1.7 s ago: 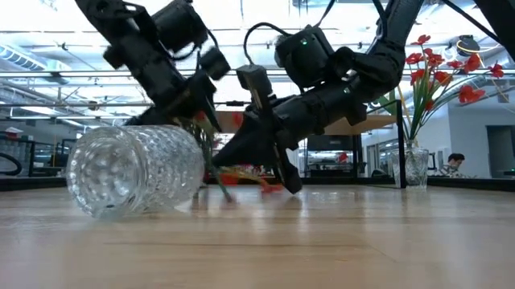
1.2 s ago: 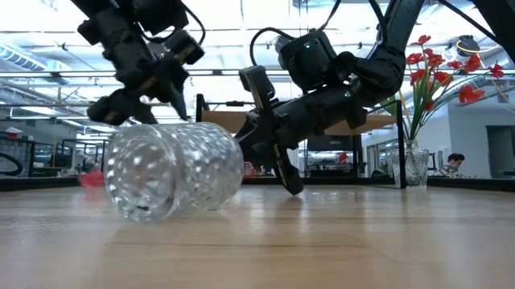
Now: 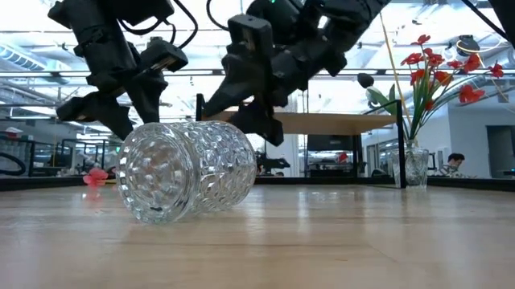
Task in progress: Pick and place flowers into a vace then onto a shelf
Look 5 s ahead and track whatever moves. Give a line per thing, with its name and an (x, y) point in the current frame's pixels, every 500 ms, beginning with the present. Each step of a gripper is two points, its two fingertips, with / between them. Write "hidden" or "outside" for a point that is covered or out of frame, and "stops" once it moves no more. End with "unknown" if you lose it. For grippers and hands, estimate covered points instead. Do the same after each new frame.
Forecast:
clear textured glass vase: (188, 170) (189, 170) (192, 170) (200, 171) (208, 171) (218, 172) (229, 171) (192, 169) (125, 143) (82, 144) (39, 141)
robot's left gripper: (139, 150)/(157, 140) (179, 118)/(194, 100) (194, 104)/(214, 81) (187, 130)/(234, 78) (178, 166)/(231, 109) (174, 177)/(207, 145) (198, 175)/(226, 146) (212, 175)/(238, 146) (158, 208)/(206, 175) (140, 199)/(189, 168) (143, 1)/outside
robot's right gripper: (207, 114)/(216, 135) (233, 126)/(245, 150) (268, 111)/(282, 141) (274, 116)/(289, 149) (231, 115)/(243, 154) (223, 90)/(229, 121) (253, 124)/(265, 154) (245, 147)/(257, 176) (240, 109)/(246, 137) (264, 89)/(266, 114) (323, 110)/(325, 135)

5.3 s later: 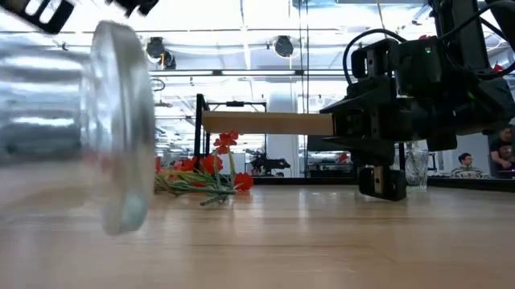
clear textured glass vase: (12, 135) (10, 145) (28, 150) (76, 149) (185, 158) (276, 172) (277, 171) (269, 171) (269, 171) (267, 169) (283, 132)
robot's left gripper: outside outside outside outside/(96, 201) (163, 282)/(268, 216) (234, 231)/(295, 190) (238, 204)/(289, 180) (241, 194)/(287, 179) (246, 189)/(292, 173) (253, 181)/(298, 166) (260, 190)/(315, 165)
robot's right gripper: (322, 112)/(324, 136) (315, 115)/(318, 138) (338, 115)/(340, 142) (343, 117)/(345, 144) (343, 117)/(345, 145) (342, 118)/(344, 145) (325, 113)/(327, 138) (318, 139)/(323, 161) (299, 161)/(305, 178) (293, 127)/(295, 138) (305, 95)/(306, 100)

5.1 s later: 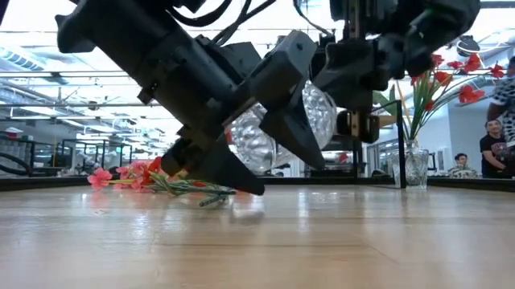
clear textured glass vase: (286, 127) (363, 151) (400, 150) (407, 155) stops
red flower bunch: (200, 175) (200, 175) (200, 175) (200, 175) (200, 175) (200, 175) (200, 175) (200, 176) (201, 177) (211, 140) (221, 99)
robot's left gripper: (263, 190)/(317, 166) (295, 192)/(349, 147) (319, 161)/(366, 97) (316, 168)/(363, 94) (286, 143)/(326, 71) outside outside (139, 1)/outside (135, 8)/outside (134, 20)/outside (135, 31)/outside
robot's right gripper: (308, 88)/(309, 93) (371, 118)/(371, 120) (407, 100)/(404, 102) (423, 110)/(408, 116) (382, 39)/(378, 56) outside (243, 21)/(250, 46) (216, 131)/(233, 145) (220, 167)/(240, 179) (221, 187)/(228, 191) (229, 105)/(229, 105)

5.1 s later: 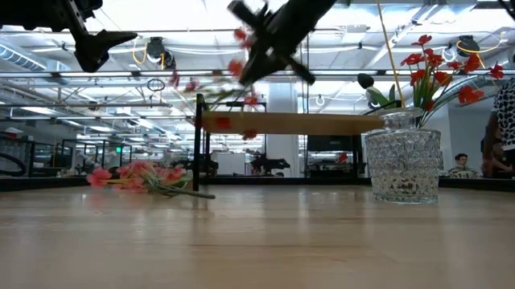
red flower bunch: (224, 88) (274, 24) (310, 4) (338, 4) (346, 14) (354, 24) (357, 32) (356, 39) (352, 61) (354, 76) (356, 92)
robot's left gripper: (137, 35)/outside (141, 44)/outside (142, 48)/outside (141, 49)/outside (142, 50)/(137, 2) (143, 52)/(139, 5) (142, 56)/(140, 9) (142, 56)/(140, 10) (142, 56)/(139, 10) (142, 57)/(139, 11) (141, 60)/(139, 15)
robot's right gripper: (242, 84)/(242, 84) (291, 19)/(291, 19) outside outside (356, 3)/(356, 3) (357, 1)/(357, 1) (359, 10)/(359, 10) (358, 15)/(358, 15) (360, 60)/(363, 62) (346, 49)/(358, 62) outside/(369, 6)

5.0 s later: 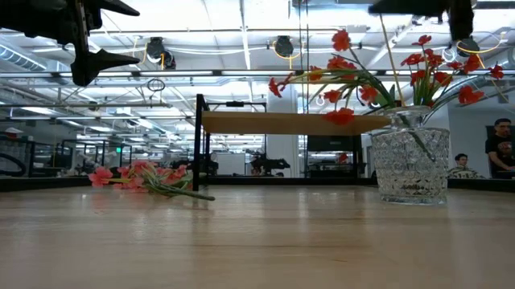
pink flower bunch: (147, 179) (147, 179) (147, 179) (147, 179) (147, 179) (147, 179) (138, 158) (128, 137) (164, 99) (229, 50) (294, 2)
robot's left gripper: (141, 60)/(139, 15) (141, 62)/(141, 18) (144, 48)/(142, 1) (145, 48)/(141, 4) (143, 51)/(138, 7) (143, 54)/(137, 11) (141, 60)/(137, 19) (141, 60)/(136, 20) (143, 49)/(136, 4) (146, 30)/outside (147, 32)/outside
robot's right gripper: outside/(369, 6) outside outside (162, 31)/(178, 57) (142, 118)/(163, 135) (148, 152)/(169, 165) (157, 178)/(178, 187) (165, 179)/(166, 180) (166, 66)/(166, 66) (209, 16)/(209, 16) outside

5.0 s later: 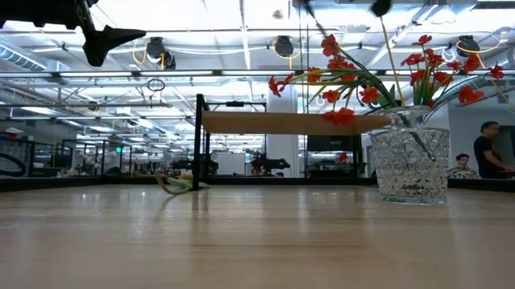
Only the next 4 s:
red flower bunch: (356, 92) (356, 92) (354, 93) (341, 92) (330, 96) (342, 99) (350, 93) (345, 93) (343, 93)
pink flower bunch: (294, 2) (338, 14) (355, 36) (354, 55) (353, 65) (364, 66) (374, 62) (365, 62) (361, 63)
robot's left gripper: (147, 32)/outside (147, 39)/outside (146, 42)/outside (145, 45)/(146, 4) (145, 48)/(146, 9) stops
robot's right gripper: outside (346, 12)/(346, 12) (359, 43)/(359, 43) (363, 66)/(364, 66) (361, 83)/(362, 84) (363, 77)/(370, 90) (368, 47)/(376, 64) (389, 30)/(395, 49) outside

